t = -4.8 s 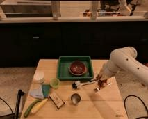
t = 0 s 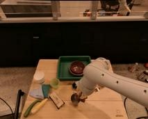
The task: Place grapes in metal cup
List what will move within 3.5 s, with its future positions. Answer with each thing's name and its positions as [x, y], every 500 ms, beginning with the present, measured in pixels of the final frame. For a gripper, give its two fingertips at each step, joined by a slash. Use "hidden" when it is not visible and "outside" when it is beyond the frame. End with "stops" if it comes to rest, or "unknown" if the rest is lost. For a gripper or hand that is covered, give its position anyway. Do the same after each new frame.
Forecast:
bunch of red grapes: [81, 97] [81, 97] [78, 98] [75, 97] [73, 96] [71, 96] [73, 96] [73, 96]
robot's right gripper: [81, 95]/[80, 94] [80, 95]/[79, 94] [79, 96]/[78, 95] [76, 95]/[75, 94] [73, 94]/[72, 94] [72, 94]/[71, 93] [73, 94]/[71, 93] [79, 96]/[67, 90]

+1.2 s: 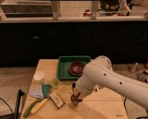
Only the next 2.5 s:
bunch of red grapes: [77, 98] [74, 97] [72, 96] [72, 96] [73, 96] [73, 96]
robot's right gripper: [78, 95]/[77, 94] [75, 95]/[74, 94] [73, 94]/[72, 93] [73, 94]/[71, 93] [75, 95]/[70, 92] [81, 97]/[65, 88]

